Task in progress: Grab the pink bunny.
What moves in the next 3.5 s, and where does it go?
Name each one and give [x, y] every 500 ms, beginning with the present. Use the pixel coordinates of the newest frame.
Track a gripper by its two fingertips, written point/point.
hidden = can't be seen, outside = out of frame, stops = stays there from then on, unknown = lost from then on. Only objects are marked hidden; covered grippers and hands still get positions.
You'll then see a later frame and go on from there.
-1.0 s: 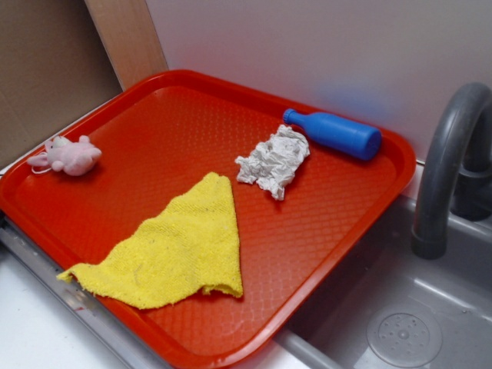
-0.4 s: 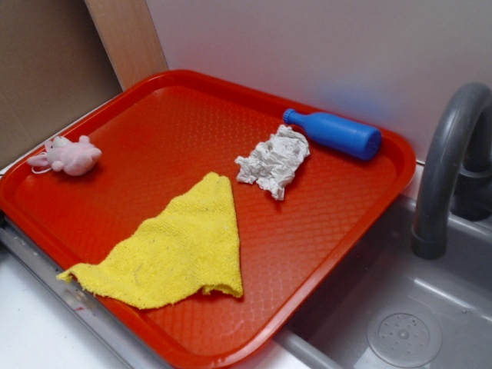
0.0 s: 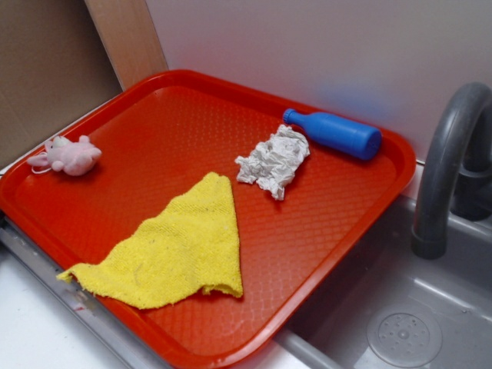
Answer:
pink plush bunny: [69, 156] [69, 156] [69, 156] [70, 156] [70, 143] [64, 116] [57, 88] [52, 66]
black robot gripper: outside outside [7, 123]/[43, 98] [24, 150]/[79, 126] [31, 150]/[85, 133] [32, 118]/[83, 114] [33, 86]/[81, 96] [34, 60]/[80, 81]

